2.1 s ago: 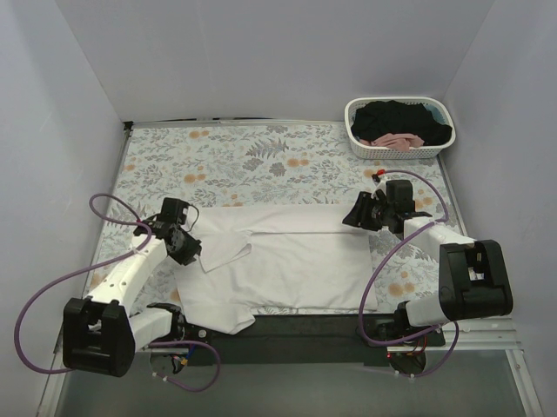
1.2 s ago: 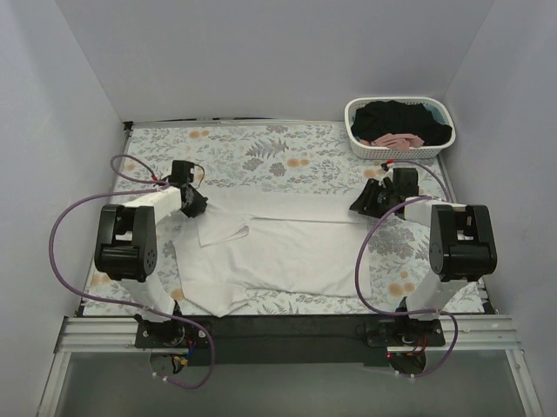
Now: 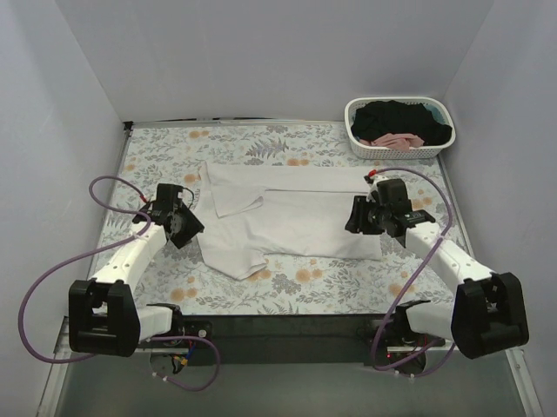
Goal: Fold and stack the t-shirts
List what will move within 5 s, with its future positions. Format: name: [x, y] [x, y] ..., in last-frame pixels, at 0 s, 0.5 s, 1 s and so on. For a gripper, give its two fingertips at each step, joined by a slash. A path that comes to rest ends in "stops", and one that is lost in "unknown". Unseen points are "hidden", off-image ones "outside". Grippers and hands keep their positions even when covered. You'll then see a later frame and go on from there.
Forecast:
white t-shirt: [286, 215] [286, 215] [286, 215] [286, 215] [286, 216] [285, 216] [285, 216] [286, 217] [289, 217] [291, 206] [291, 200]
robot's left gripper: [190, 239]/[201, 230] [193, 253]/[202, 246] [197, 258]/[205, 252] [194, 250]/[203, 243] [198, 254]/[202, 252] [199, 253]/[201, 252] [201, 250]/[203, 249] [200, 250]/[202, 249] [199, 244]/[201, 243] [202, 215]/[204, 214] [205, 207]/[206, 206]
robot's right gripper: [347, 226]/[357, 226] [352, 240]/[363, 240] [353, 245]/[364, 245] [354, 246]/[365, 245] [358, 247]/[369, 247] [368, 255]/[381, 256] [371, 252]/[383, 253] [381, 256]/[381, 256] [383, 256]/[383, 256] [383, 225]/[383, 225] [385, 215]/[385, 215]

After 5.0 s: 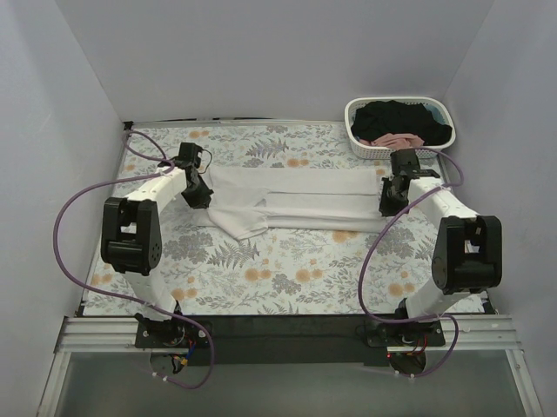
robot's left gripper: [204, 207]/[206, 206] [204, 203]/[206, 202] [205, 201]/[207, 200] [195, 204]/[210, 193] [214, 234]/[230, 224] [225, 236]/[235, 228] [231, 233]/[235, 230] [232, 230]/[236, 226] [234, 222]/[237, 220] [235, 221]/[236, 220] [241, 190]/[242, 189]
robot's right gripper: [385, 215]/[385, 215] [383, 209]/[383, 209] [382, 211]/[382, 211] [376, 203]/[385, 205] [363, 218]/[380, 221] [355, 230]/[374, 232] [355, 228]/[374, 229] [352, 232]/[370, 232] [351, 232]/[369, 233] [350, 235]/[368, 235] [348, 236]/[365, 236]

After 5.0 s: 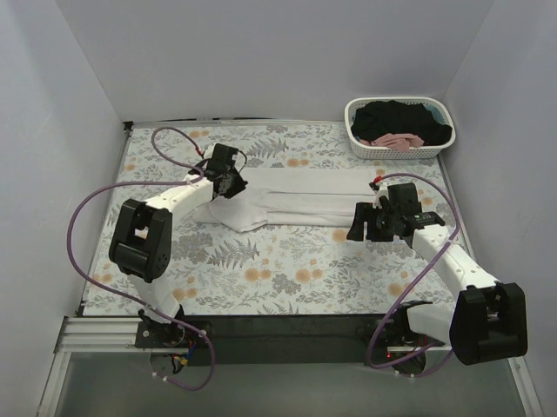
white t-shirt: [290, 197] [290, 197] [290, 197] [290, 197] [290, 196] [290, 196] [290, 196] [290, 196] [290, 196] [293, 201] [297, 212]
robot's left gripper: [241, 189]/[243, 188] [228, 226]/[238, 219] [232, 230]/[238, 225] [236, 222]/[237, 221] [242, 188]/[244, 187] [237, 188]/[239, 187] [233, 183]/[234, 182] [229, 181]/[234, 178] [214, 187]/[222, 181] [206, 219]/[211, 214] [198, 253]/[205, 246]
robot's right gripper: [347, 236]/[365, 236] [343, 236]/[359, 235] [342, 237]/[359, 237] [343, 237]/[361, 237] [345, 234]/[366, 234] [345, 219]/[365, 220] [344, 206]/[363, 206] [350, 196]/[368, 197] [345, 198]/[362, 200] [362, 213]/[374, 221] [369, 230]/[384, 239]

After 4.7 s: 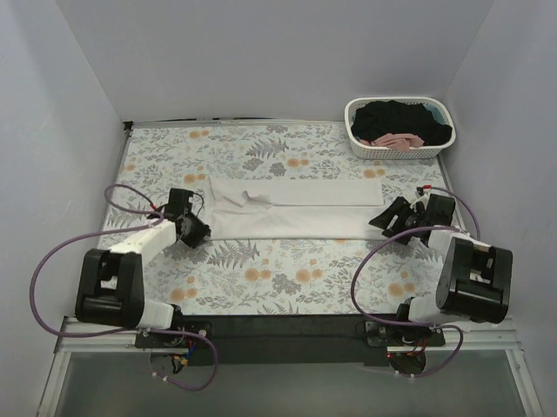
white t-shirt: [297, 209] [298, 215] [298, 215] [298, 215] [298, 215] [298, 215] [298, 215] [298, 215] [298, 215] [295, 221] [293, 229]
robot's left gripper: [203, 240]/[208, 235] [204, 242]/[212, 232] [226, 219]/[232, 211] [232, 208]/[237, 200] [239, 208]/[245, 199] [243, 206]/[248, 199] [244, 191]/[248, 185] [227, 186]/[234, 175] [224, 210]/[233, 202] [218, 223]/[224, 218] [217, 186]/[227, 180]
robot's right gripper: [370, 222]/[382, 232] [334, 217]/[349, 218] [260, 202]/[272, 199] [262, 204]/[274, 203] [265, 202]/[276, 201] [272, 206]/[283, 205] [276, 208]/[287, 206] [295, 205]/[308, 202] [323, 227]/[339, 222] [327, 244]/[342, 240] [293, 281]/[307, 275]

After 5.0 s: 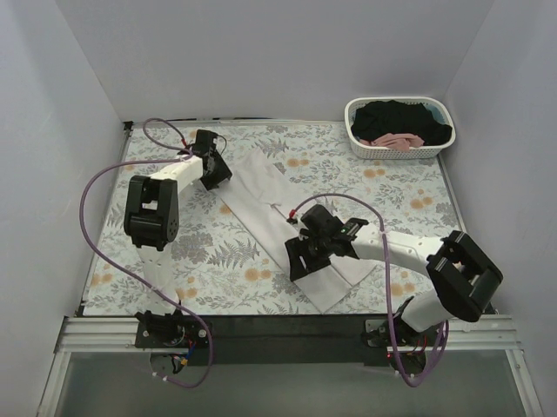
white t-shirt: [292, 229] [292, 229] [293, 222] [301, 209] [305, 202] [305, 202] [301, 206] stops
robot's left gripper: [217, 186]/[227, 179] [185, 173]/[206, 159] [188, 227]/[209, 216] [188, 228]/[210, 216] [188, 226]/[210, 216] [189, 227]/[211, 217] [188, 228]/[210, 219] [207, 239]/[229, 230] [232, 278]/[254, 270] [240, 279]/[261, 272] [241, 280]/[262, 273]
robot's right gripper: [291, 278]/[305, 272] [245, 212]/[257, 205] [241, 195]/[252, 189] [279, 155]/[292, 155] [293, 192]/[307, 188] [293, 272]/[300, 266] [280, 274]/[287, 268] [278, 272]/[288, 264] [338, 277]/[350, 274] [334, 276]/[342, 275] [334, 271]/[342, 269]

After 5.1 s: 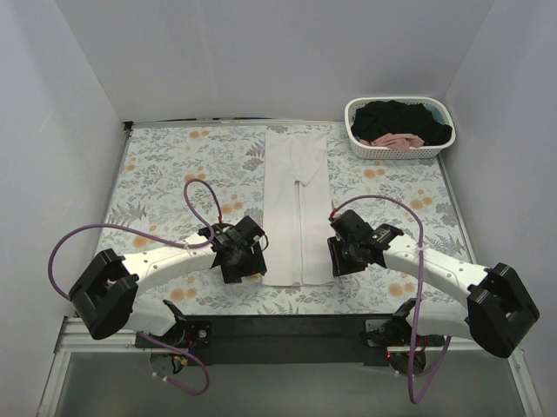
white t-shirt: [298, 208] [298, 208] [298, 208] [298, 208] [298, 208] [298, 208] [298, 209] [298, 209] [298, 209] [297, 218] [295, 223]
robot's left gripper: [241, 280]/[262, 273] [242, 282]/[264, 276] [242, 281]/[264, 275] [243, 280]/[265, 274] [243, 281]/[265, 275] [243, 281]/[265, 275] [244, 283]/[266, 278] [252, 283]/[268, 280] [256, 286]/[266, 284] [255, 298]/[258, 297] [267, 270]/[269, 269]
robot's right gripper: [334, 274]/[343, 272] [339, 283]/[345, 282] [338, 281]/[346, 279] [337, 280]/[345, 278] [337, 280]/[344, 279] [337, 281]/[344, 280] [338, 282]/[338, 282] [338, 282]/[338, 282] [338, 282]/[338, 282] [334, 298]/[334, 298] [332, 271]/[332, 271]

